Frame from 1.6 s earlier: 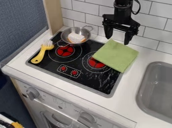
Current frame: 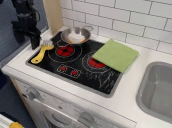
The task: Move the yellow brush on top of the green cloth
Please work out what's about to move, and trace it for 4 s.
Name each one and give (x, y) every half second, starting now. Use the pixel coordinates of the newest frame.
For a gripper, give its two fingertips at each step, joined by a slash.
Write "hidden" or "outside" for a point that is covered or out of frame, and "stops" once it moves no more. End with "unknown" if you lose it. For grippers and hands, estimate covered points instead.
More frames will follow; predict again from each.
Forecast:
yellow brush: (43, 52) (43, 52) (43, 52) (43, 52) (42, 46) (41, 38) (54, 36) (86, 44) (119, 52)
black robot gripper: (20, 43)/(34, 49) (22, 47)/(37, 53) (26, 50)/(42, 55) (33, 52)/(49, 56) (35, 47)/(48, 51) (35, 41)/(45, 43) (49, 40)/(57, 42) (81, 48)/(90, 50) (114, 55)/(123, 58)

